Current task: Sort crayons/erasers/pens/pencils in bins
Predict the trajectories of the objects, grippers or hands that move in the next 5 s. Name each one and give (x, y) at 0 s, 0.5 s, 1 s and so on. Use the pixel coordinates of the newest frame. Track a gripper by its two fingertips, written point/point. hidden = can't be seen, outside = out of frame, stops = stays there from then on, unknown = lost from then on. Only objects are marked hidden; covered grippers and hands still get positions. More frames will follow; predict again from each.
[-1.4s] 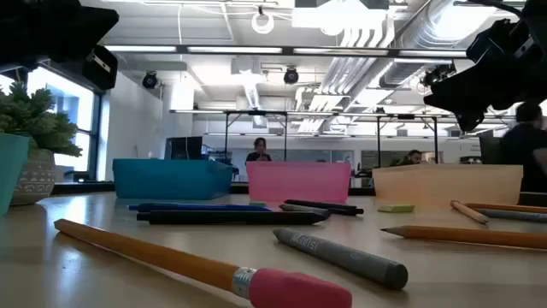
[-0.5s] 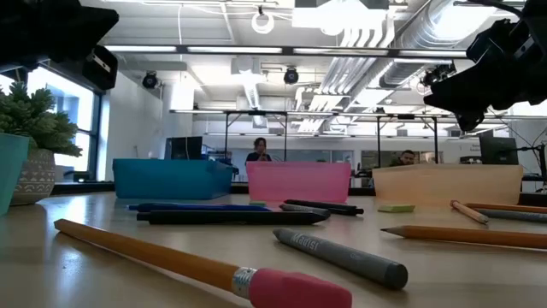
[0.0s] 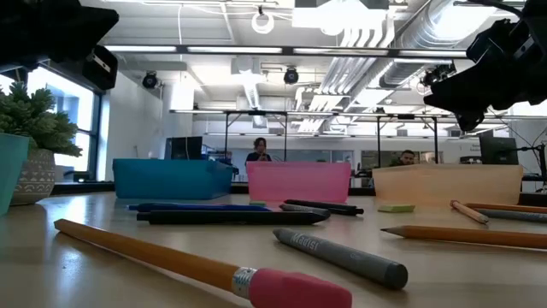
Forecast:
robot's left gripper: (116, 16)/(116, 16) (116, 16)/(116, 16) (116, 16)/(116, 16) (116, 13)/(116, 13) (135, 19)/(135, 19) outside outside (171, 22)/(172, 9) (189, 64)/(194, 49) (193, 104)/(206, 91) (211, 133)/(228, 117)

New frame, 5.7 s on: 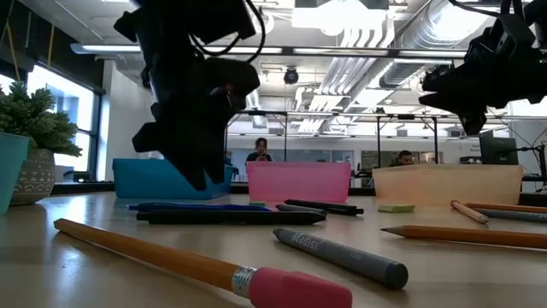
red eraser: hidden hidden hidden hidden hidden (225, 157) (234, 110) (188, 120) (172, 153) hidden hidden
robot's left gripper: (204, 189)/(218, 183) (204, 194)/(216, 191) (197, 213)/(209, 212) (188, 215)/(194, 216) (191, 210)/(196, 210) (233, 154)/(239, 150) (228, 104)/(233, 101) (184, 124)/(189, 123) (172, 153)/(177, 153) (178, 170)/(183, 169) (172, 170)/(181, 169)
robot's right gripper: (421, 90)/(418, 101) (421, 90)/(418, 101) (421, 90)/(418, 101) (420, 87)/(418, 99) (420, 72)/(417, 84) (420, 65)/(417, 77) (420, 60)/(416, 72) (417, 62)/(415, 75) (415, 53)/(415, 65) (416, 39)/(416, 52) (406, 61)/(410, 71)

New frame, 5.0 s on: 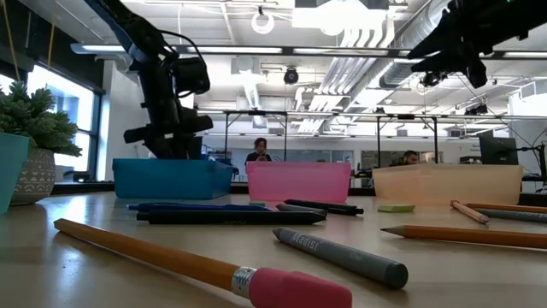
orange pencil: (511, 208) (511, 208) (511, 208) (511, 208) (511, 208) (511, 208) (511, 208) (511, 208) (506, 197) (485, 150) (451, 131)
robot's left gripper: (172, 170)/(181, 169) (176, 163)/(189, 160) (181, 126)/(191, 119) (184, 120)/(194, 112) stops
robot's right gripper: (406, 61)/(410, 71) (406, 72)/(413, 82) (460, 119)/(473, 127) (540, 134)/outside outside outside outside outside outside outside (469, 135)/(470, 135)

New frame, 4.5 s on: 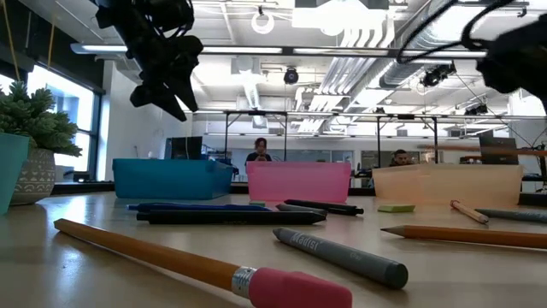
orange pencil: (485, 150) (451, 131) (416, 112) (410, 120) (421, 144) (430, 162) hidden hidden hidden hidden hidden
robot's left gripper: (185, 119)/(194, 111) (185, 119)/(194, 111) (185, 119)/(194, 111) (188, 118)/(196, 110) (188, 118)/(197, 110) (188, 118)/(197, 110) (188, 118)/(197, 110) (188, 118)/(197, 110) (189, 116)/(197, 105) (202, 79)/(201, 64) (184, 69)/(180, 52)
robot's right gripper: outside (469, 135)/(470, 135) (434, 123)/(434, 123) (436, 132)/(437, 132) (460, 155)/(461, 155) (472, 174)/(473, 174) (480, 188)/(481, 187) (474, 185)/(480, 182) (450, 153)/(459, 153) (441, 138)/(452, 140) (415, 123)/(426, 129)

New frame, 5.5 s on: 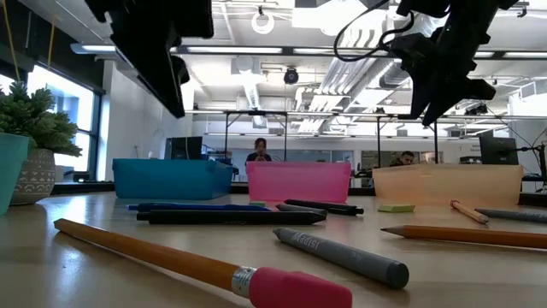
blue pen: (199, 208) (199, 208) (199, 208) (197, 208) (191, 207) (179, 168) (137, 91) (90, 60) hidden hidden hidden
robot's left gripper: (182, 116)/(175, 105) (190, 163)/(184, 158) (177, 202)/(170, 205) (173, 216)/(162, 222) (167, 220)/(165, 221) (158, 178)/(157, 178) (117, 72)/(116, 70) outside outside outside outside

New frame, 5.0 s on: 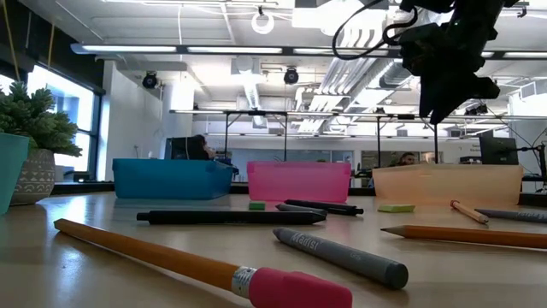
orange pencil: (469, 211) (469, 211) (469, 211) (469, 211) (469, 211) (469, 211) (473, 211) (485, 211) (470, 186) (437, 145) (422, 130)
grey crayon: (514, 216) (514, 216) (514, 216) (514, 216) (514, 216) (514, 216) (517, 215) (531, 215) (541, 214) (544, 213) hidden
robot's left gripper: outside outside (36, 41)/(43, 14) (134, 51)/(142, 36) (140, 39)/(146, 25) (141, 36)/(144, 23) (139, 36)/(142, 23) (139, 36)/(142, 23) (139, 36)/(142, 23) (146, 37)/(150, 26) (157, 46)/(165, 39)
robot's right gripper: (424, 118)/(433, 125) (437, 121)/(448, 127) (445, 125)/(459, 130) (447, 151)/(463, 153) (448, 181)/(465, 181) (452, 201)/(470, 199) (452, 210)/(467, 208) (453, 210)/(455, 209) (432, 181)/(433, 181) (406, 127)/(407, 128) (391, 97)/(392, 98)

